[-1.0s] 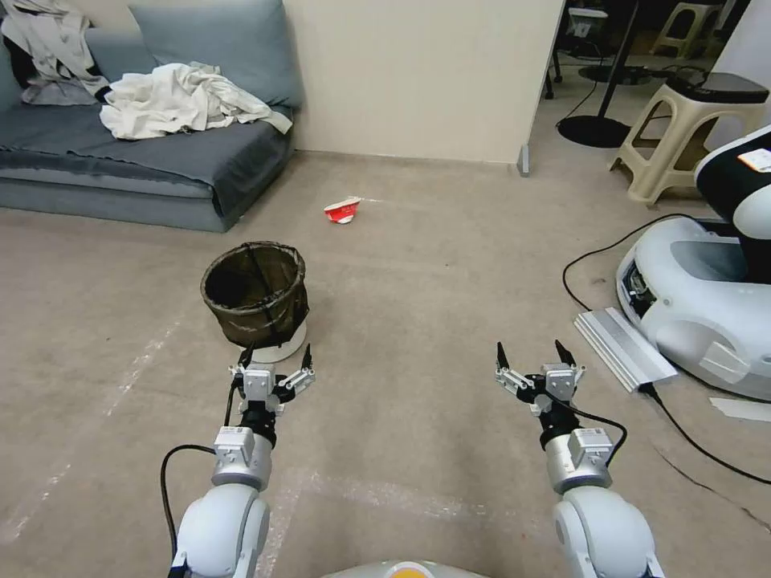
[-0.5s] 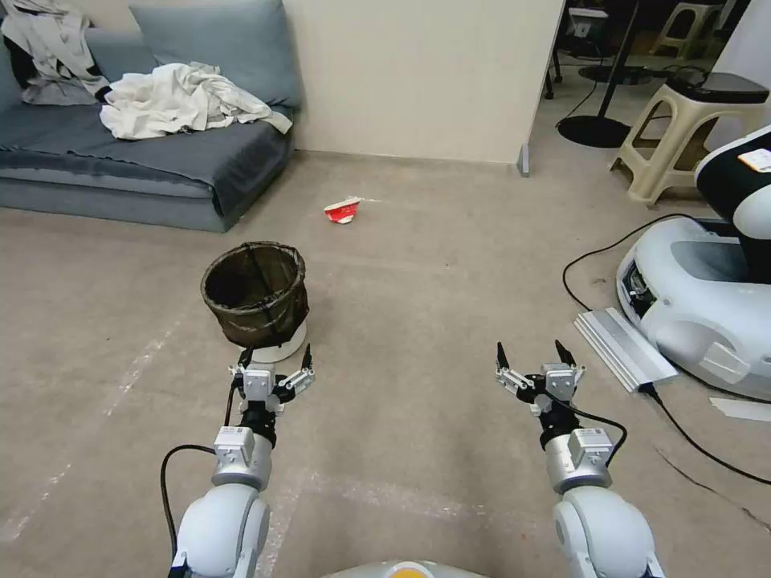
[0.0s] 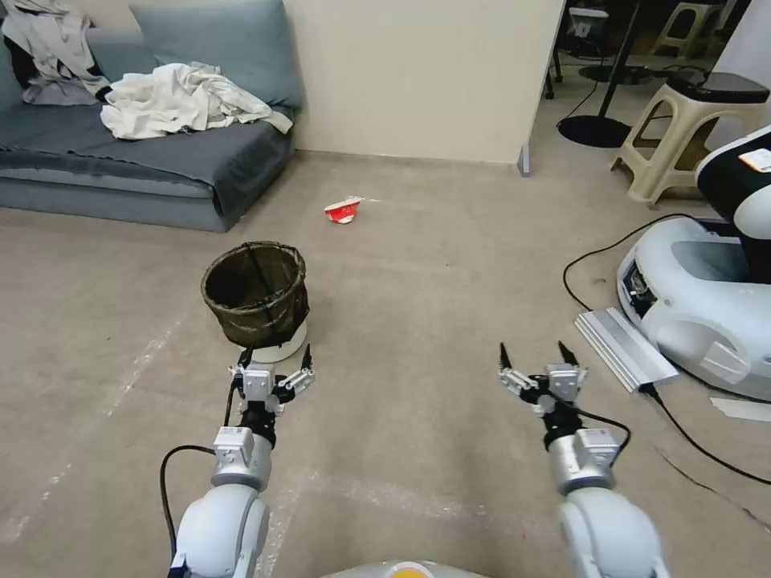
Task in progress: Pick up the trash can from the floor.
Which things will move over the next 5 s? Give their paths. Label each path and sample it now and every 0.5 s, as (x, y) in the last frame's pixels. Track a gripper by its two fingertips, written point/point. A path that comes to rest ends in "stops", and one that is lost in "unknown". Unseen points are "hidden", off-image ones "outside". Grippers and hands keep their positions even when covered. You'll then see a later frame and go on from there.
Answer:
trash can with black liner: (257, 301) (257, 301) (262, 300) (291, 293) (331, 286) (369, 282) (398, 281) (418, 282) (418, 285) (419, 304) (421, 331)
robot's left gripper: (254, 341)/(309, 343) (233, 334)/(294, 333) (233, 338)/(294, 337) (226, 338)/(288, 336) stops
robot's right gripper: (568, 338)/(510, 338) (637, 328)/(567, 320) (632, 323)/(564, 316) stops

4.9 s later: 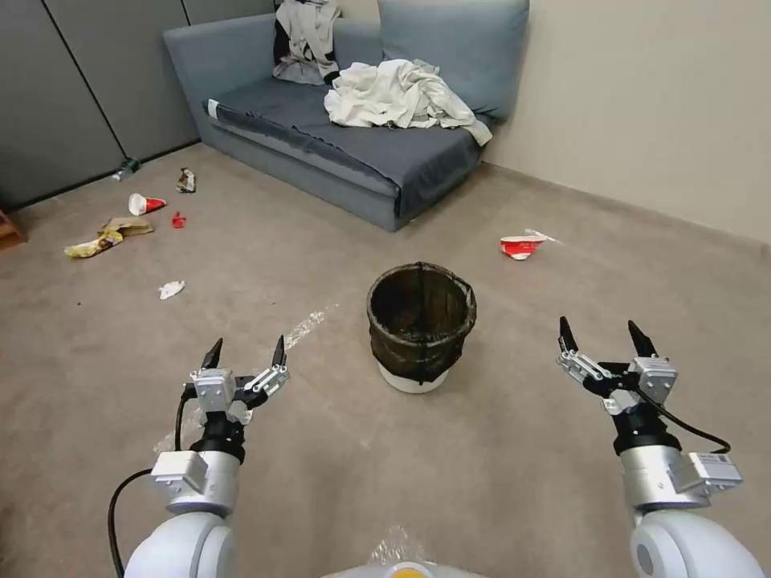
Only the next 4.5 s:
trash can with black liner: (420, 326) (422, 350) (423, 359) (423, 359) (423, 359) (423, 359) (423, 359) (422, 367) (418, 361) (401, 348)
robot's left gripper: (223, 340)/(284, 336) (223, 341)/(284, 337) (231, 337)/(289, 333) (295, 327)/(342, 320) (328, 336)/(371, 328) (344, 348)/(385, 340) (354, 354)/(382, 347) (368, 350)/(374, 348) (369, 340)/(370, 340) (342, 324)/(344, 323)
robot's right gripper: (632, 317)/(564, 314) (631, 318)/(563, 314) (629, 315)/(561, 312) (647, 322)/(575, 318) (666, 331)/(590, 323) (675, 332)/(598, 322) (679, 332)/(602, 321) (679, 333)/(602, 322) (678, 333)/(601, 323) (671, 327)/(594, 320)

